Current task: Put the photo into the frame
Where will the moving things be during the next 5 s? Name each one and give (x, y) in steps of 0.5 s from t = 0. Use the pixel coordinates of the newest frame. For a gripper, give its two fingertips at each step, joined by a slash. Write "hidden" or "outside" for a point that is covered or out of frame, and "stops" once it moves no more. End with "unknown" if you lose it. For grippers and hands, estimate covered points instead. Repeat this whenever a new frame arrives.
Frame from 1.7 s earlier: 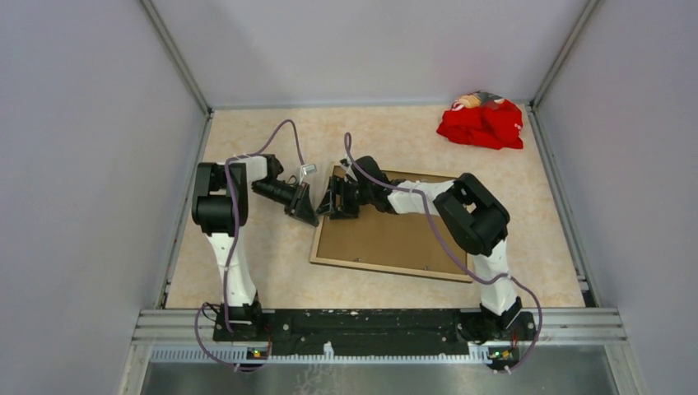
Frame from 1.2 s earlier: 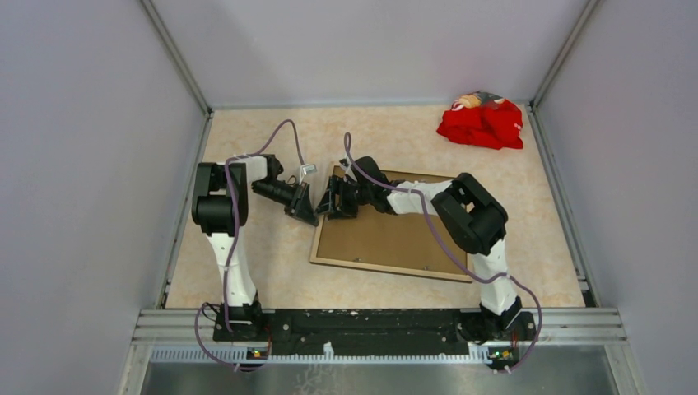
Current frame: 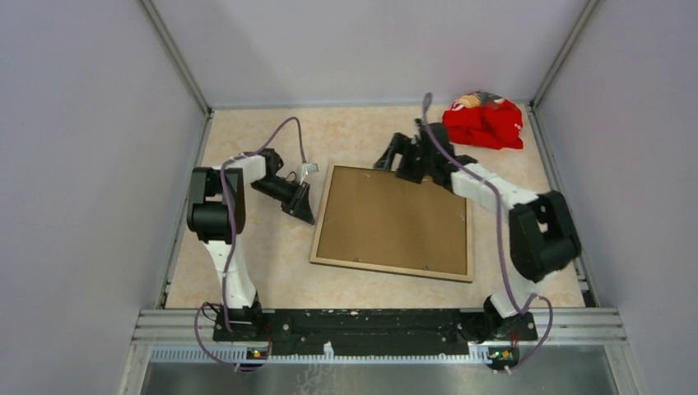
picture frame with brown backing: (395, 222) (395, 222) (384, 219) (373, 216) (370, 215) (370, 215) (373, 221) (377, 226) stops
robot's left gripper: (313, 222)/(314, 222) (315, 230)/(316, 232) (317, 237)/(319, 239) (318, 269)/(320, 277) (305, 180)/(308, 187) (295, 190)/(298, 192) (307, 228)/(308, 229) (310, 232)/(312, 235) (314, 234)/(317, 236) stops
robot's right gripper: (375, 167)/(395, 175) (452, 190)/(475, 205) (442, 180)/(463, 192) (391, 148)/(412, 156) (404, 160)/(428, 168) (414, 237)/(436, 249) (410, 209)/(430, 221) (409, 192)/(432, 201) (348, 239)/(368, 239) (321, 252)/(339, 251) (317, 255)/(333, 255)

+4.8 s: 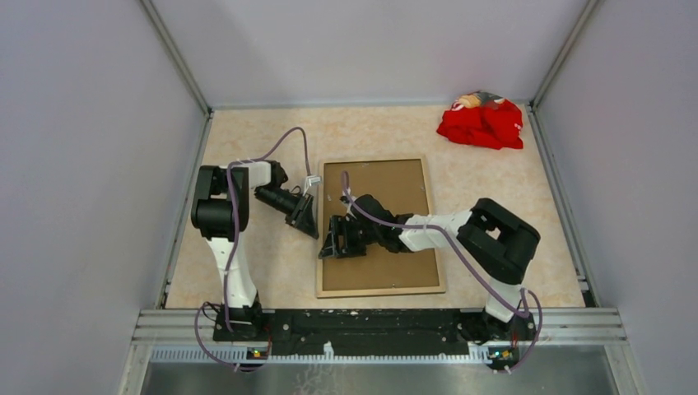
robot's left gripper: (317, 236)/(319, 236) (318, 236)/(319, 237) (318, 237)/(319, 237) (318, 237)/(319, 237) (318, 237)/(319, 237) (318, 237)/(319, 237) (318, 237)/(319, 237) (318, 237)/(319, 237) (318, 236)/(319, 236) (317, 200)/(320, 200) (319, 205)/(320, 204)
robot's right gripper: (319, 256)/(336, 256) (315, 254)/(331, 254) (312, 252)/(327, 252) (311, 252)/(326, 252) (311, 252)/(325, 251) (314, 246)/(328, 244) (311, 252)/(325, 249) (311, 252)/(323, 250) (311, 248)/(326, 246) (328, 183)/(344, 185) (323, 189)/(338, 191)

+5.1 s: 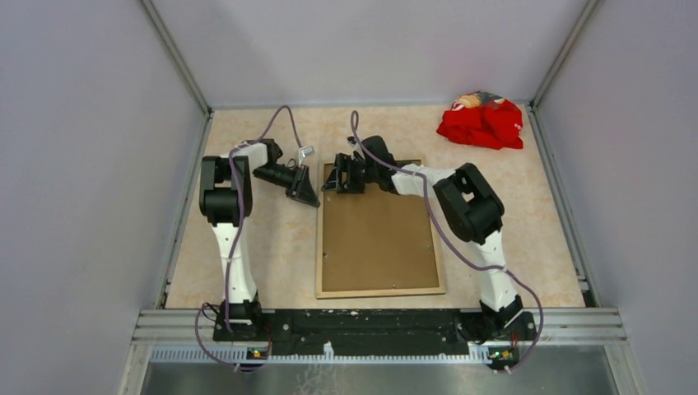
robot's left gripper: (319, 205)/(320, 204) (319, 205)/(320, 205) (320, 205)/(321, 205) (318, 207)/(319, 207) (310, 228)/(313, 230) (323, 245)/(325, 248) (329, 268)/(332, 276) (296, 183)/(301, 188) (300, 194)/(302, 194) (299, 224)/(301, 225) (307, 208)/(309, 209)
robot's right gripper: (322, 190)/(336, 192) (313, 201)/(327, 202) (311, 199)/(324, 201) (324, 192)/(340, 196) (418, 172)/(439, 182) (397, 162)/(415, 172) (363, 156)/(384, 161) (417, 178)/(441, 187) (429, 235)/(451, 249) (438, 216)/(460, 228) (379, 172)/(393, 175)

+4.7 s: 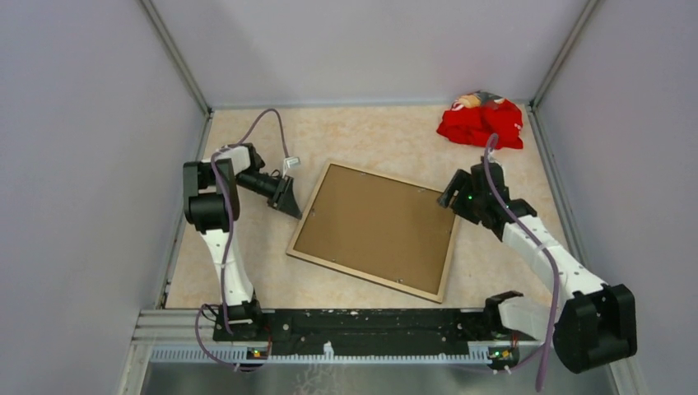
robot's left gripper: (300, 216)/(302, 217) (309, 210)/(310, 210) (310, 212)/(311, 212) (310, 213)/(311, 213) (311, 213)/(312, 213) (311, 213)/(312, 213) (311, 213)/(311, 213) (311, 213)/(311, 213) (311, 214)/(311, 213) (310, 202)/(311, 203) (314, 196)/(317, 196)
robot's right gripper: (438, 199)/(456, 209) (351, 165)/(359, 165) (339, 176)/(340, 176) (339, 176)/(339, 176) (332, 199)/(340, 200) (314, 218)/(320, 219) (313, 218)/(320, 219) (310, 215)/(317, 216) (311, 213)/(317, 214) (363, 170)/(375, 173) (362, 168)/(373, 172)

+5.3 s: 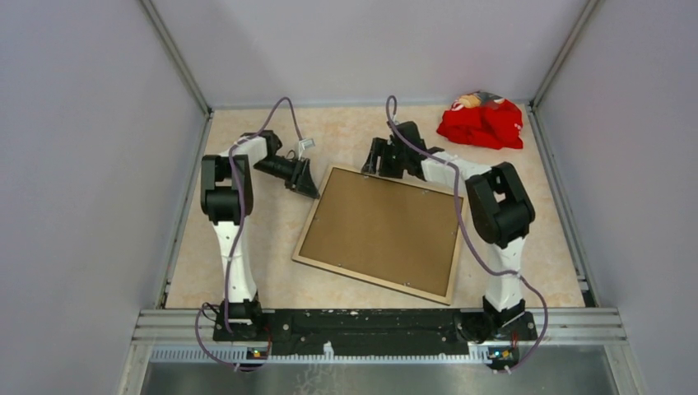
picture frame with brown backing: (384, 232) (384, 232) (385, 231) (386, 229) (381, 225) (375, 222) (376, 216) (373, 202) (372, 192) stops
robot's left gripper: (316, 196)/(319, 196) (300, 198)/(306, 203) (297, 212)/(303, 227) (294, 215)/(297, 244) (305, 214)/(301, 244) (311, 219)/(305, 233) (309, 212)/(309, 212) (309, 199)/(309, 203) stops
robot's right gripper: (362, 172)/(378, 174) (358, 263)/(370, 248) (368, 283)/(375, 270) (369, 272)/(369, 271) (350, 253)/(351, 252) (346, 247)/(347, 246) (343, 241)/(352, 232) (360, 263)/(375, 227) (377, 261)/(385, 227) (372, 249)/(385, 213) (377, 243)/(386, 208)

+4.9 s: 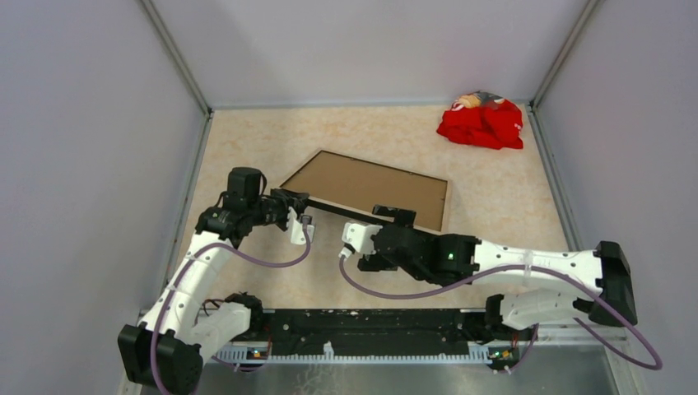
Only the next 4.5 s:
picture frame with brown backing: (370, 192) (369, 192) (368, 190) (368, 162) (385, 128) (376, 158) (361, 204) (364, 216) (368, 221) (372, 223)
robot's left gripper: (308, 199)/(307, 204) (308, 199)/(307, 204) (305, 197)/(304, 203) (293, 145)/(302, 182) (283, 132)/(297, 169) (297, 161)/(307, 191) (307, 178)/(315, 205) (301, 193)/(308, 219) (282, 206)/(290, 229) (292, 213)/(299, 234)
robot's right gripper: (380, 244)/(389, 209) (376, 234)/(382, 203) (372, 212)/(373, 206) (367, 185)/(370, 178) (383, 124)/(390, 121) (362, 139)/(367, 142) (378, 170)/(381, 172) (404, 199)/(407, 201) (408, 202)/(427, 212) (421, 194)/(445, 203)

